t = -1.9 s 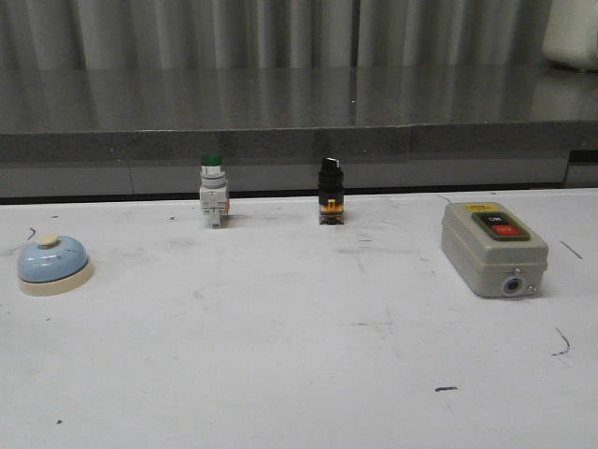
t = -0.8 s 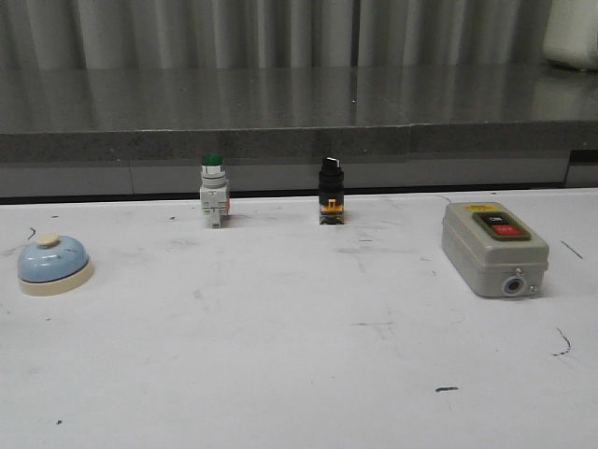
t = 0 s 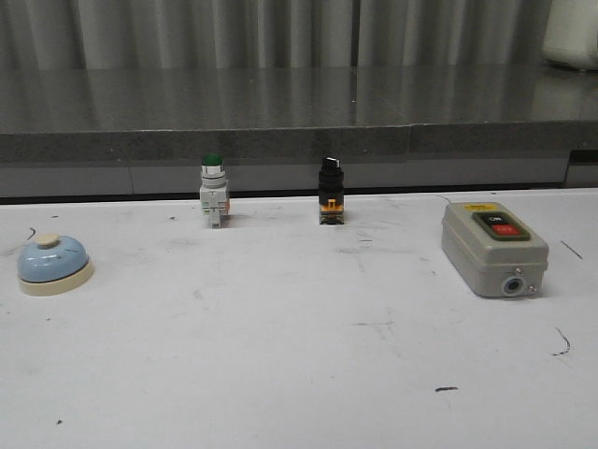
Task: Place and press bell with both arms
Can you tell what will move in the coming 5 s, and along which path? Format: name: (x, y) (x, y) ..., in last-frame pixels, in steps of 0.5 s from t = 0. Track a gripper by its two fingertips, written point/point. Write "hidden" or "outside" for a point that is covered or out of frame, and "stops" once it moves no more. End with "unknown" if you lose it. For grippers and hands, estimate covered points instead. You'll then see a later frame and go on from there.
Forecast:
blue bell with cream base: (54, 266) (54, 266) (54, 266) (54, 266) (54, 266) (54, 266) (51, 266) (90, 239) (220, 244) (300, 271) (304, 275)
robot's left gripper: outside outside outside outside outside outside/(31, 224) (24, 281)/(81, 285) (54, 273)/(102, 279) (228, 231)/(273, 247) (291, 270)/(340, 292) (283, 238)/(339, 258)

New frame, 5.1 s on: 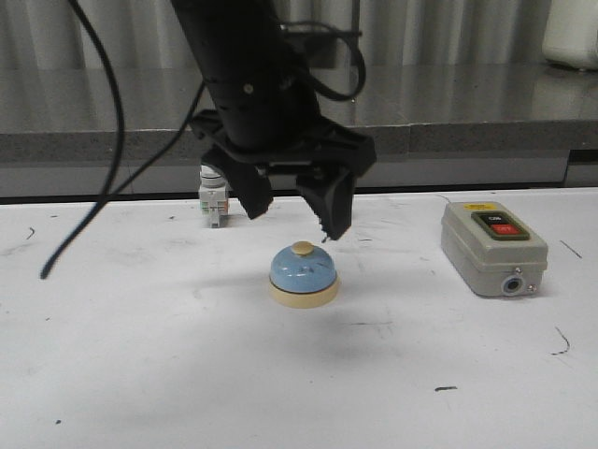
robot's left gripper: (272, 213)/(330, 232) (130, 108)/(196, 119) outside outside stops
robot's right gripper: outside outside outside outside outside (386, 39)/(386, 39) (307, 207)/(307, 207) (312, 166)/(312, 166) outside outside outside

